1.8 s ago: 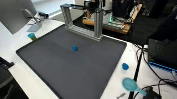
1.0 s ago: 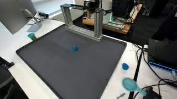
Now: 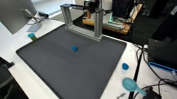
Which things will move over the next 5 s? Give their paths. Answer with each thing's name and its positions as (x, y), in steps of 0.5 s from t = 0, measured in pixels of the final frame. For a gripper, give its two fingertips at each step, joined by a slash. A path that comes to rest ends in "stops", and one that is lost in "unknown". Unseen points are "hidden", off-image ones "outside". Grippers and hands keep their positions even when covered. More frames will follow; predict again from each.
gripper: outside outside outside outside/(94, 2) (83, 1)/(92, 3) (83, 2)/(91, 4) (84, 3)/(91, 5) (85, 4)/(91, 6) stops

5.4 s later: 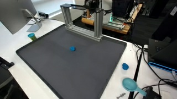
wooden roller with handle: (88, 17) (88, 17) (88, 17) (84, 15) (79, 13) (71, 15) (69, 18) (69, 23) (68, 32) (70, 36) (72, 40)
gripper: (86, 4)/(92, 5) (86, 3)/(91, 4) (86, 3)/(91, 5) (86, 4)/(91, 5) outside outside outside/(70, 0) (66, 5)/(70, 6) (64, 17)/(67, 19) (66, 21)/(69, 23) (69, 27)/(72, 29)

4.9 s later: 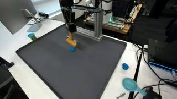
wooden roller with handle: (72, 39) (71, 43) (70, 43) (68, 44) (67, 44) (67, 43) (69, 40) (71, 40) (72, 42) (72, 42) (71, 42)
gripper: (69, 26)/(72, 28) (69, 30)/(72, 32) (67, 30)/(70, 33) (66, 32)/(69, 35) (65, 33)/(68, 36) (62, 25)/(64, 28) (66, 26)/(69, 28) (68, 29)/(71, 31) (68, 30)/(71, 32) (67, 27)/(70, 30) (66, 29)/(69, 31)

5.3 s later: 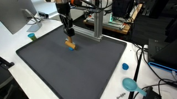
wooden roller with handle: (70, 42) (69, 43) (68, 45) (67, 46) (64, 45) (69, 41) (70, 41) (70, 42) stops
gripper: (67, 30)/(70, 32) (66, 31)/(69, 33) (65, 32)/(68, 35) (65, 33)/(67, 35) (62, 31)/(64, 33) (66, 28)/(69, 29) (68, 29)/(70, 31) (68, 30)/(70, 32) (68, 30)/(70, 32) stops

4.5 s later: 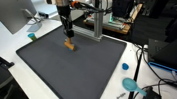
wooden roller with handle: (69, 43) (70, 43) (70, 43) (70, 43) (70, 43) (70, 43) (70, 43) (71, 43) (77, 39) (82, 37) (79, 36)
gripper: (67, 31)/(70, 33) (67, 31)/(70, 33) (67, 31)/(69, 34) (67, 31)/(69, 34) (66, 31)/(69, 34) (66, 31)/(69, 34) (66, 31)/(69, 34) (67, 31)/(69, 34) (70, 30)/(73, 33) (75, 29)/(78, 32) (72, 30)/(76, 33)

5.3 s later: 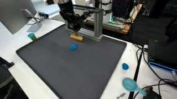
wooden roller with handle: (76, 35) (79, 29) (79, 31) (73, 26) (66, 23) (62, 24) (68, 36) (71, 41) stops
gripper: (71, 25)/(75, 27) (74, 16)/(81, 17) (75, 19)/(82, 20) (68, 11)/(75, 10) (52, 6)/(60, 3) (51, 10)/(58, 7) (62, 27)/(67, 23) (65, 34)/(70, 30) (64, 32)/(69, 29) (65, 34)/(70, 31) (66, 34)/(70, 31)

